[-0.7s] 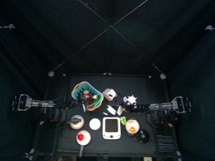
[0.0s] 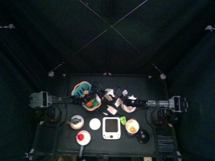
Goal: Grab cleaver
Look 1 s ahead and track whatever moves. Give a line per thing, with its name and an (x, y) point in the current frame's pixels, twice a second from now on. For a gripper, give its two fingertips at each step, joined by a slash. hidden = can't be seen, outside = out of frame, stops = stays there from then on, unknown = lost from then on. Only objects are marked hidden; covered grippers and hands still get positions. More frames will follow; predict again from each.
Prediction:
robot's left gripper: (107, 90)/(108, 92) (112, 91)/(113, 92) (111, 91)/(113, 92)

